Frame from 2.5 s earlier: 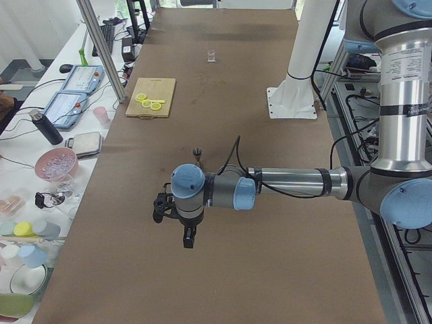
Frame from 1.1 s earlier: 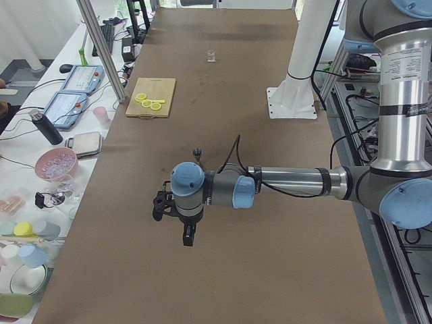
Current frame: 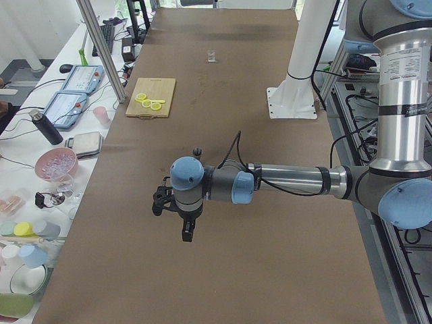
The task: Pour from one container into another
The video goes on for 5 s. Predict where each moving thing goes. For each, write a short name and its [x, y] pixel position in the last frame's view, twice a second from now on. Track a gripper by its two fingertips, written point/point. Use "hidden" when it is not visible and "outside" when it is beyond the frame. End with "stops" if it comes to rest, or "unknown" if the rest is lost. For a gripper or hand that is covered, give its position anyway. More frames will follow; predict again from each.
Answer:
robot's left gripper: [190, 237]/[194, 212] [187, 231]/[191, 207] [181, 214]/[185, 191] [188, 184]/[187, 163] [200, 160]/[197, 142] [206, 152]/[204, 135] [212, 150]/[211, 134] [218, 152]/[218, 136] [217, 156]/[217, 141] [208, 158]/[208, 143] [203, 162]/[202, 147]
robot's right gripper: [218, 5]/outside [216, 9]/[214, 4] [212, 16]/[208, 12] [208, 20]/[202, 16] [210, 23]/[203, 21] [212, 24]/[205, 24] [212, 28]/[204, 28] [211, 31]/[202, 31] [211, 33]/[202, 32] [213, 42]/[203, 41] [215, 47]/[205, 46]

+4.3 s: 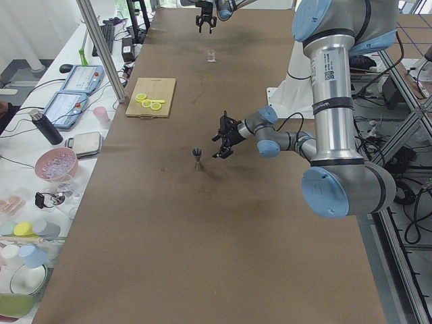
steel jigger: [197, 159] [197, 159] [197, 159] [197, 159] [197, 156] [197, 149] [196, 141] [195, 117] [196, 96] [201, 84] [209, 75]
robot's left gripper: [212, 157]/[211, 142] [205, 160]/[205, 146] [199, 163]/[199, 148] [197, 165]/[197, 151] [195, 164]/[195, 156] [195, 159]/[195, 156] [193, 144]/[194, 142] [194, 120]/[196, 118] [193, 99]/[196, 97] [201, 80]/[204, 78] [209, 77]/[212, 76]
robot's right gripper: [212, 38]/[202, 37] [214, 46]/[205, 44] [215, 48]/[206, 47] [217, 48]/[208, 47] [216, 51]/[207, 50] [215, 55]/[205, 54] [215, 56]/[205, 55] [215, 58]/[205, 56] stops

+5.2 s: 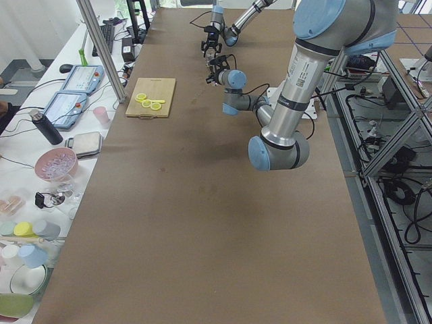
small clear glass cup: [210, 57] [209, 57] [209, 57] [209, 58] [209, 58] [209, 57] [210, 55] [209, 52] [208, 49] [208, 47] [206, 46]
robot's right gripper: [215, 61]/[206, 59] [215, 62]/[205, 60] [213, 62]/[204, 60] [213, 62]/[204, 60] [213, 63]/[204, 61] [212, 63]/[206, 61] [212, 62]/[207, 60] [212, 58]/[206, 57] [211, 56]/[205, 54] stops

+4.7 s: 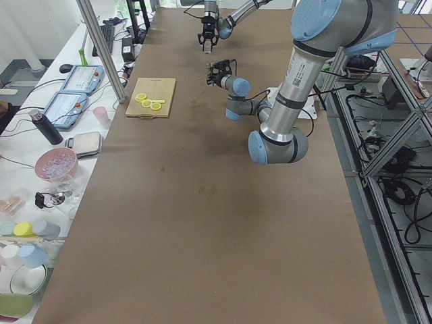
small clear glass cup: [207, 47] [205, 45] [203, 43] [201, 42] [200, 41] [199, 41] [198, 41] [200, 42] [203, 44] [205, 45] [205, 47]
robot's right gripper: [212, 54]/[205, 54] [209, 51]/[202, 51] [207, 49]/[200, 49] [206, 49]/[198, 49] [204, 49]/[196, 49] [200, 49]/[193, 49] [204, 48]/[196, 48] [209, 48]/[201, 48] [210, 49]/[202, 50] [210, 54]/[202, 54] [210, 56]/[202, 55]

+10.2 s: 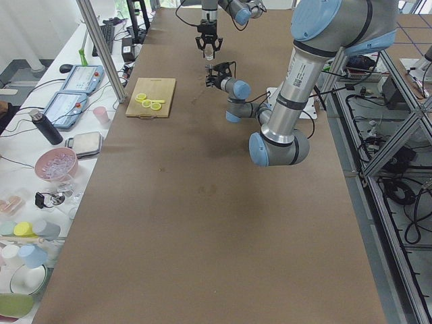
small clear glass cup: [209, 53] [210, 54] [211, 54] [212, 53] [211, 53] [211, 54] [211, 50] [211, 46] [210, 42] [207, 36] [203, 29]
robot's left gripper: [207, 78]/[211, 77] [207, 78]/[210, 77] [207, 78]/[210, 77] [207, 78]/[211, 77] [207, 78]/[210, 77] [207, 78]/[210, 77] [207, 78]/[210, 77] [207, 78]/[210, 77] [207, 79]/[210, 78] [205, 80]/[208, 79] [199, 79]/[202, 78]
robot's right gripper: [214, 61]/[206, 60] [216, 62]/[208, 61] [217, 63]/[208, 62] [217, 61]/[209, 60] [216, 62]/[208, 61] [216, 62]/[208, 61] [217, 61]/[209, 60] [219, 58]/[210, 57] [216, 51]/[208, 50] [212, 42]/[204, 41] [207, 38]/[199, 37]

